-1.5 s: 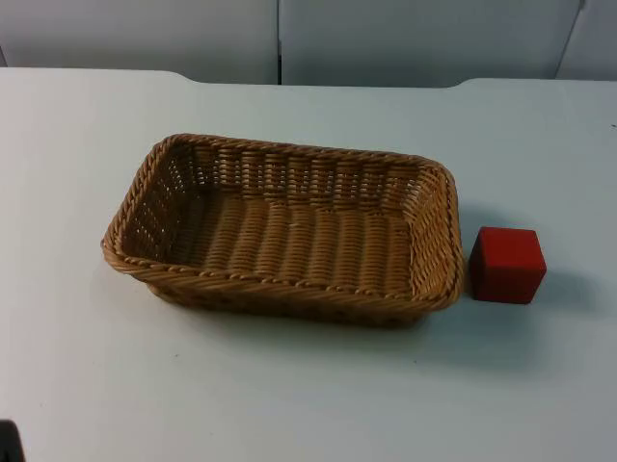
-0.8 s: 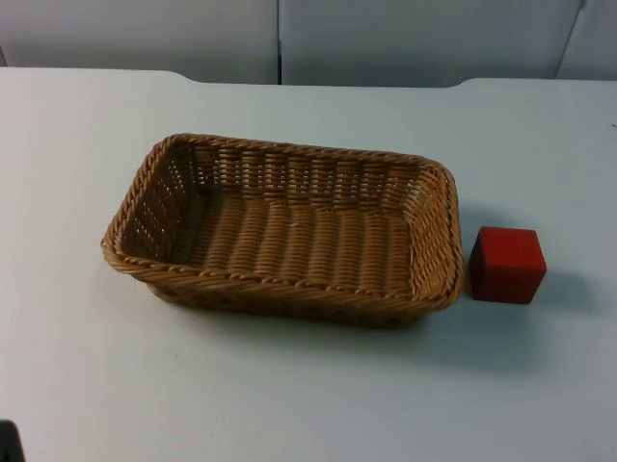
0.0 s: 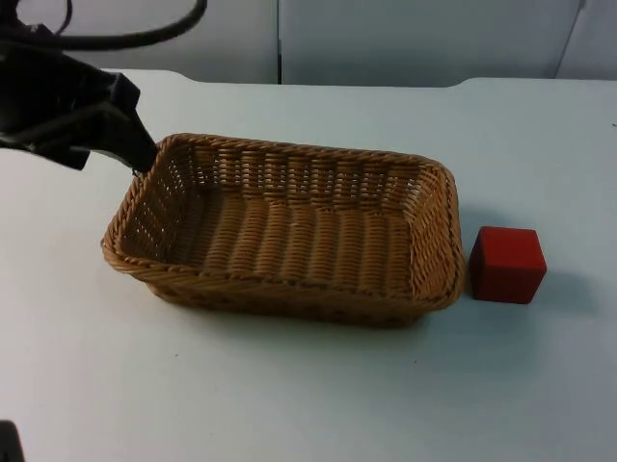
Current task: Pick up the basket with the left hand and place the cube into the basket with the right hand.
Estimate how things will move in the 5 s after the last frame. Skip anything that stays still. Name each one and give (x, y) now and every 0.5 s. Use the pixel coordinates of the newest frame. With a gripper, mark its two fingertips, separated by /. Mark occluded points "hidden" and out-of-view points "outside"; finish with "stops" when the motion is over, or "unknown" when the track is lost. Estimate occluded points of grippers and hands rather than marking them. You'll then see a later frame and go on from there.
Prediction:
brown wicker basket: (286, 230) (271, 213) (256, 196) (246, 182) (255, 179) (264, 176) (271, 175) (273, 176) (261, 173) (239, 167) (222, 162)
left gripper: (147, 167)/(81, 167) (134, 166)/(85, 165) (121, 165)/(89, 164) (112, 164)/(94, 163) (120, 163)/(102, 162) (128, 161)/(109, 160) (134, 159)/(115, 158) (137, 158)/(118, 157) (126, 155)/(107, 154) (106, 151)/(86, 150) (90, 148)/(70, 147)

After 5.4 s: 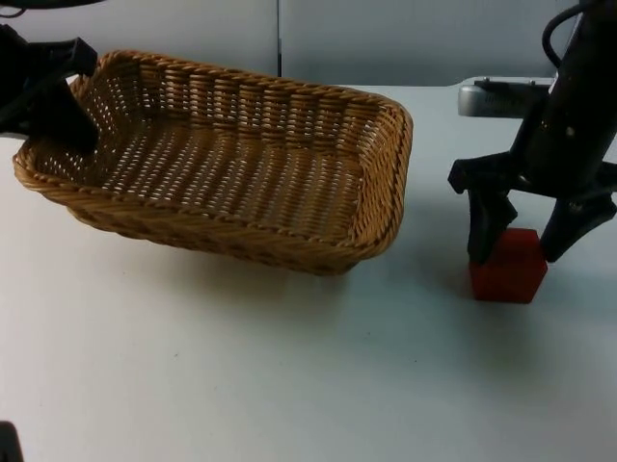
brown wicker basket: (222, 162) (226, 155) (234, 147) (258, 167) (269, 214) (281, 233) stops
red cube: (507, 265) (396, 134) (295, 60) (290, 154) (297, 214) (307, 232) stops
left gripper: (90, 148)/(70, 147) (94, 143)/(75, 142) (101, 139)/(81, 138) (121, 148)/(102, 147) (142, 186)/(123, 186) (166, 187)/(138, 191) (146, 33)/(120, 38) outside outside outside outside
right gripper: (478, 260)/(549, 258) (376, 133)/(433, 128) (280, 68)/(329, 59) outside outside outside outside outside outside outside outside

